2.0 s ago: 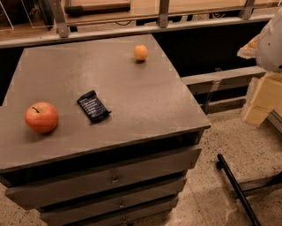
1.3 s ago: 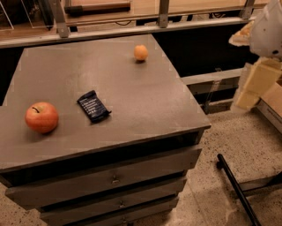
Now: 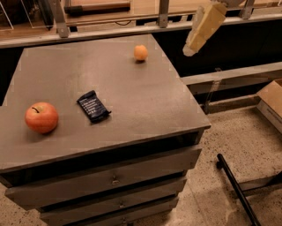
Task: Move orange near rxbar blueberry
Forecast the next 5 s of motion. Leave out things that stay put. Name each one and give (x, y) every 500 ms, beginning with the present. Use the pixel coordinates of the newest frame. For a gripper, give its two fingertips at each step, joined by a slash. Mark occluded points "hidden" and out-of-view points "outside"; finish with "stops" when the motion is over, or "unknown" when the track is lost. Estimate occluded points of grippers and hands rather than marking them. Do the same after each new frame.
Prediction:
robot gripper: (187, 54)/(190, 0) (177, 53)/(187, 6) (166, 53)/(183, 12) (157, 53)/(179, 18) (151, 53)/(175, 24) (144, 53)/(171, 29) (134, 58)/(161, 36) (130, 60)/(156, 36) (127, 63)/(152, 38) (127, 60)/(146, 40) (126, 57)/(141, 43)

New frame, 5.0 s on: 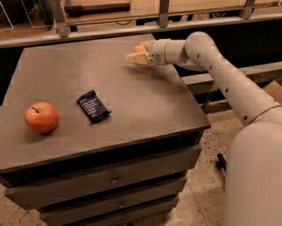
orange: (141, 53) (136, 54) (134, 54) (131, 49) (130, 49) (129, 56) (128, 70) (123, 79) (118, 81) (110, 85) (107, 89)
robot gripper: (126, 57)/(141, 43) (127, 56)/(131, 48) (126, 56)/(130, 49) (123, 52)/(126, 43) (121, 53)/(125, 43) (121, 60)/(124, 49) (121, 76)/(123, 62) (117, 87)/(117, 71) (112, 89)/(111, 73) (105, 94)/(103, 77) (102, 98)/(99, 81)

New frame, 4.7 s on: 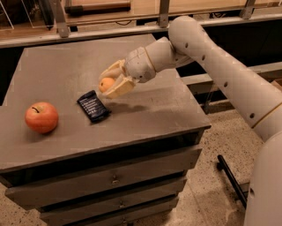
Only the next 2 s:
orange: (107, 86) (107, 90) (106, 94) (108, 97) (110, 100)
robot gripper: (103, 95)/(100, 78) (102, 99)/(99, 82) (102, 102)/(98, 86) (111, 109)/(102, 76) (121, 115)/(106, 67)

